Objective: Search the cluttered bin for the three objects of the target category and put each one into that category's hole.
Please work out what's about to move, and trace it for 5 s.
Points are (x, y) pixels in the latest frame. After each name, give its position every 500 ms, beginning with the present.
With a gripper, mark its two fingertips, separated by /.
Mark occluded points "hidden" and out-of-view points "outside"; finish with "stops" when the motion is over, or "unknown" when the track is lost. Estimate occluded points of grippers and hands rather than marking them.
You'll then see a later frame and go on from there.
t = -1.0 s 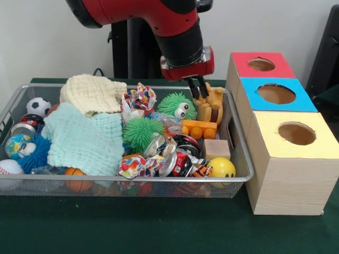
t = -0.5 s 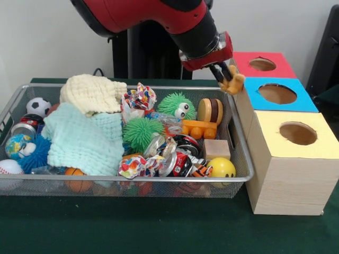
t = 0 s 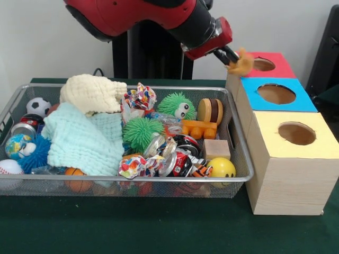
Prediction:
tan plush teddy bear: (241, 63) (257, 46) (270, 42) (279, 45) (282, 49) (281, 52) (276, 57) (272, 64) (272, 70) (278, 80) (288, 92)
gripper: (231, 63)/(231, 63) (249, 47)/(249, 47) (259, 44)/(259, 44) (269, 49)/(269, 49) (273, 55)/(273, 55) (271, 57)/(271, 57) (266, 63)/(266, 63) (261, 71)/(261, 71) (261, 77)/(261, 77) (266, 89)/(266, 89) (277, 101)/(277, 101)

